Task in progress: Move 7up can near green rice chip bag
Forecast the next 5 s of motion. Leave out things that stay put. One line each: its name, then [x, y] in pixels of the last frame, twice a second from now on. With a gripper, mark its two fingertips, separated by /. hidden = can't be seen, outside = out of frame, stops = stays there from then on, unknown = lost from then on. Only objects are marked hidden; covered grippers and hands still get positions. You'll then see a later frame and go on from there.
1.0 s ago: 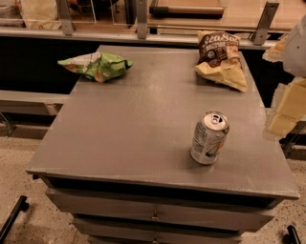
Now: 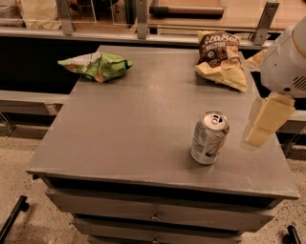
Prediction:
7up can: [209, 138] [209, 138] [209, 138] [209, 138] [209, 138] [209, 138] [207, 137] [206, 139] [192, 126] [169, 100] [153, 86]
robot gripper: [247, 147]/[242, 67] [237, 150]/[229, 77] [229, 156]/[220, 85] [224, 163]/[214, 91] [218, 162]/[209, 96] [208, 148]/[203, 111] [206, 144]/[201, 113] [205, 146]/[199, 114] [191, 132]/[187, 102] [167, 105]/[167, 77] [149, 90]/[150, 64]

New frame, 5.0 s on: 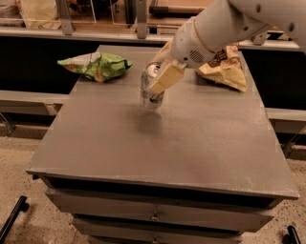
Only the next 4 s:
7up can: [153, 86] [137, 81] [131, 73] [127, 69] stops
robot gripper: [149, 90]/[150, 64] [131, 83]/[135, 60] [123, 75]/[127, 53] [120, 71]/[125, 47] [119, 74]/[128, 41] [118, 77]/[130, 34] [123, 77]/[136, 31] [131, 76]/[143, 28] [155, 72]/[166, 20]

